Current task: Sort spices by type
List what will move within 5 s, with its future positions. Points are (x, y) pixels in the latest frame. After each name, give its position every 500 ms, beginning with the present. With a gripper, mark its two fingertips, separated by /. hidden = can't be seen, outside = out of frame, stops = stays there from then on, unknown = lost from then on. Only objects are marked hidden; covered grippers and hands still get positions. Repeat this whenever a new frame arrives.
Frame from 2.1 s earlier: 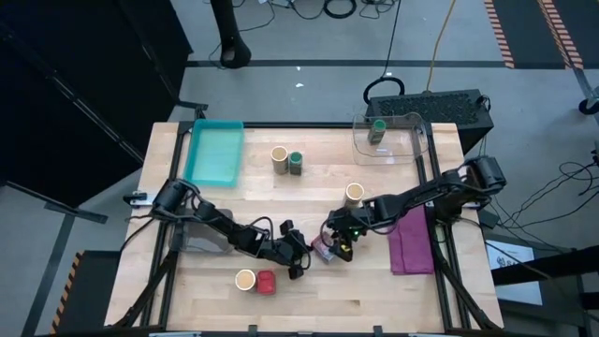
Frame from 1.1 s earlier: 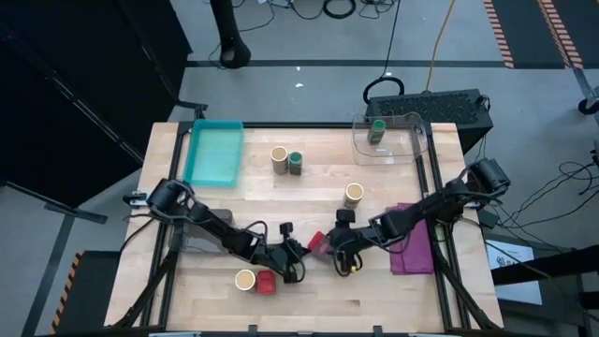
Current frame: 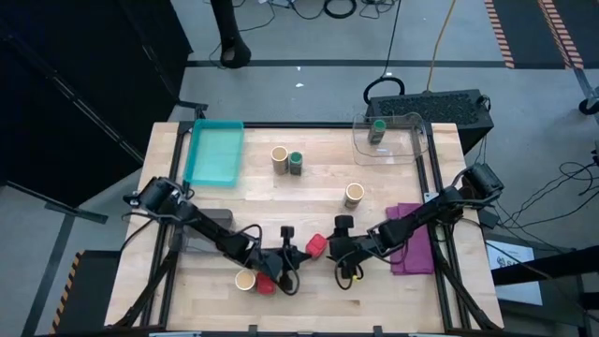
red-lidded spice jar: (316, 247) (317, 247) (317, 248) (317, 251) (317, 251) (317, 251) (317, 251) (306, 238) (273, 200) (239, 162) (217, 137)
robot's left gripper: (312, 255)/(312, 255) (311, 256)/(311, 256) (310, 259)/(310, 259) (308, 249)/(308, 249) (313, 242)/(314, 251) (319, 237)/(321, 261) (317, 237)/(320, 260) (316, 241)/(318, 256) (312, 228)/(315, 243) (238, 155)/(250, 163) (221, 128)/(233, 132)
robot's right gripper: (326, 257)/(325, 242) (332, 254)/(332, 239) (330, 258)/(329, 243) (336, 259)/(336, 246) (335, 258)/(334, 240) (341, 258)/(340, 239) (341, 258)/(340, 239) (340, 257)/(339, 237) (343, 250)/(343, 231) (342, 221)/(345, 201) (333, 197)/(336, 178)

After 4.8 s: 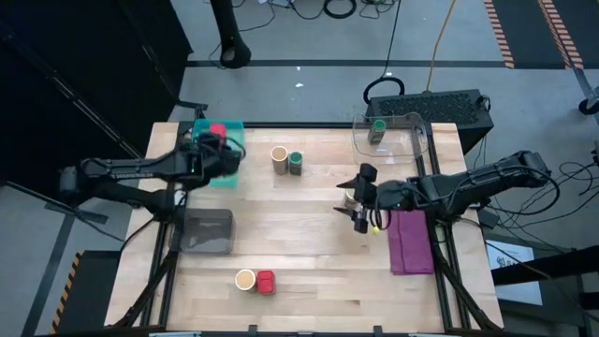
robot's left gripper: (212, 134)/(225, 138) (214, 121)/(226, 124) (215, 133)/(227, 136) (216, 137)/(229, 140) (216, 137)/(229, 140) (217, 138)/(230, 141) (215, 134)/(232, 139) (232, 136)/(245, 147) (250, 155)/(257, 173) (250, 157)/(256, 177) (247, 150)/(255, 170)
robot's right gripper: (334, 206)/(337, 187) (332, 191)/(336, 173) (330, 193)/(334, 175) (330, 193)/(333, 175) (330, 193)/(333, 175) (330, 193)/(333, 175) (330, 193)/(334, 174) (332, 177)/(340, 160) (322, 189)/(327, 171) (340, 186)/(350, 171) (361, 194)/(377, 185)

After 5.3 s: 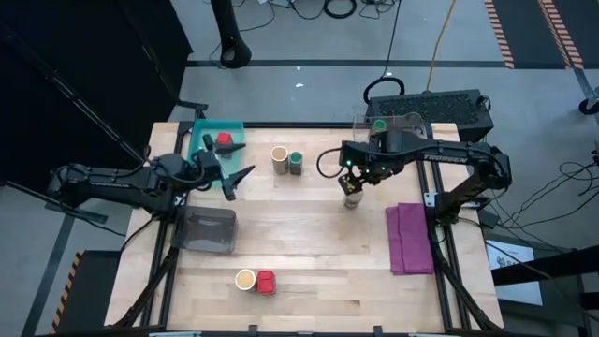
round spice jar with tan lid: (353, 196) (353, 196) (353, 196) (350, 196) (341, 196) (332, 196) (321, 198) (310, 199) (306, 200) (307, 203) (306, 216)
robot's left gripper: (246, 144)/(254, 165) (242, 138)/(252, 159) (242, 138)/(251, 159) (242, 138)/(252, 160) (252, 147)/(260, 169) (281, 187)/(283, 209) (298, 190)/(304, 211) (304, 188)/(309, 208) (305, 190)/(309, 209) (305, 196)/(309, 215) (307, 207)/(310, 227)
robot's right gripper: (353, 187)/(369, 179) (349, 187)/(364, 180) (347, 193)/(365, 187) (344, 196)/(361, 191) (344, 196)/(357, 190) (322, 201)/(330, 188) (313, 201)/(320, 187) (310, 204)/(317, 190) (308, 205)/(315, 192) (305, 210)/(313, 191) (319, 210)/(325, 184)

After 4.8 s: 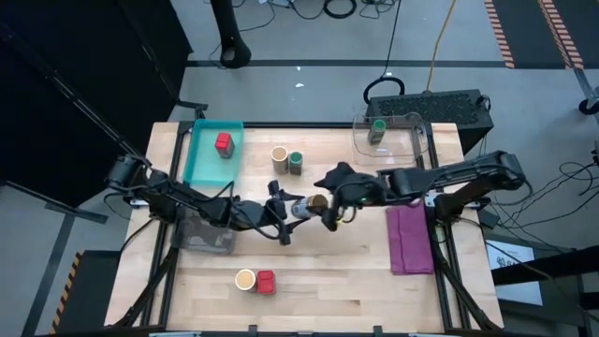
round spice jar with tan lid: (309, 206) (302, 230) (304, 233) (307, 228) (308, 224) (312, 222) (325, 212) (327, 210) (326, 211) (325, 212) (317, 210)
robot's left gripper: (306, 199)/(310, 218) (303, 223)/(300, 245) (306, 219)/(305, 241) (308, 215)/(308, 237) (309, 211)/(309, 235) (309, 206)/(310, 230) (305, 204)/(308, 231) (313, 200)/(315, 228) (324, 199)/(325, 227) (331, 202)/(332, 225) (325, 195)/(329, 216)
robot's right gripper: (307, 208)/(315, 186) (332, 238)/(333, 210) (311, 241)/(312, 213) (305, 239)/(304, 211) (304, 233)/(303, 213) (309, 229)/(308, 210) (323, 218)/(325, 200) (324, 217)/(327, 200) (323, 217)/(326, 200) stops

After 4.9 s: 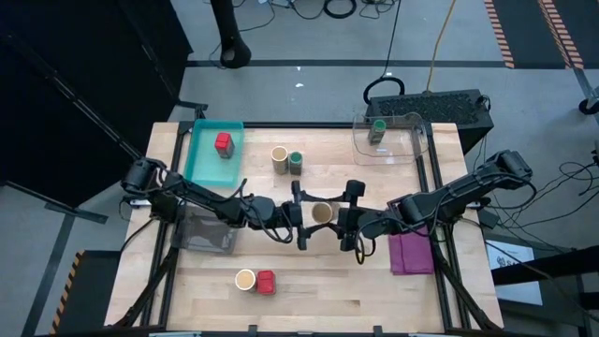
round spice jar with tan lid: (325, 213) (288, 202) (250, 208) (220, 215) (220, 221) stops
robot's left gripper: (329, 199)/(331, 220) (289, 189)/(300, 206) (231, 195)/(242, 209) (215, 204)/(226, 218) (219, 209)/(229, 224) (218, 208)/(228, 222) (218, 206)/(228, 221) (215, 209)/(226, 225) (210, 209)/(222, 226) (217, 202)/(228, 222) (219, 192)/(232, 213)
robot's right gripper: (323, 220)/(326, 200) (325, 222)/(330, 196) (326, 230)/(330, 203) (326, 237)/(329, 210) (321, 243)/(323, 216) (319, 244)/(321, 216) (319, 244)/(321, 216) (319, 243)/(321, 216) (319, 241)/(322, 214) (314, 201)/(321, 176) (294, 175)/(298, 153)

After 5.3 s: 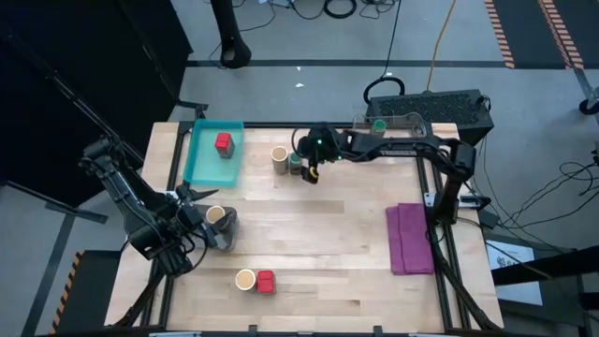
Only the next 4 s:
green-lidded spice jar: (296, 163) (296, 163) (296, 164) (300, 164) (338, 132) (381, 119) (394, 126) (391, 134) (382, 142)
robot's right gripper: (294, 168)/(299, 147) (293, 168)/(297, 148) (293, 165)/(295, 153) (298, 163)/(300, 154) (341, 122)/(349, 115) (383, 106)/(393, 104) (400, 125)/(410, 123) (396, 125)/(406, 124) (382, 137)/(391, 136)

